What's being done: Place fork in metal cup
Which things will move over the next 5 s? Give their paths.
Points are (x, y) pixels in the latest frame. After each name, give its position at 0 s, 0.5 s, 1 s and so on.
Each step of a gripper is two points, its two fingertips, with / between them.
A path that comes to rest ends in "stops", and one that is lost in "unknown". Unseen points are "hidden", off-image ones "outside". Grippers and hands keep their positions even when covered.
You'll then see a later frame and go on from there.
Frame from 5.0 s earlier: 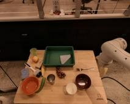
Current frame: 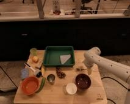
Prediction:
robot's right gripper: (89, 75)/(83, 64) (88, 75)/(83, 64) (88, 75)/(82, 65) (88, 76)/(83, 66) (87, 73)/(84, 69) (86, 71)/(86, 70) (87, 70)/(86, 69) (86, 69)/(85, 68) (87, 71)/(83, 66) (88, 73)/(82, 63) (86, 71)/(82, 64)

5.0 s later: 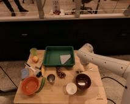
robot's right gripper: (86, 71)/(82, 64) (89, 73)/(82, 62) (90, 74)/(84, 63) (89, 75)/(83, 64) (89, 75)/(83, 65) (89, 76)/(83, 66) (88, 74)/(84, 68) (87, 72)/(87, 71) (87, 70)/(86, 69) (87, 70)/(85, 67) (89, 72)/(83, 64)

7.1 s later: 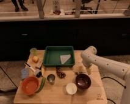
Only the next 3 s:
robot's right gripper: (89, 75)/(83, 64) (87, 78)/(81, 67) (85, 78)/(79, 67) (83, 76)/(79, 70) (82, 73)/(81, 72) stops

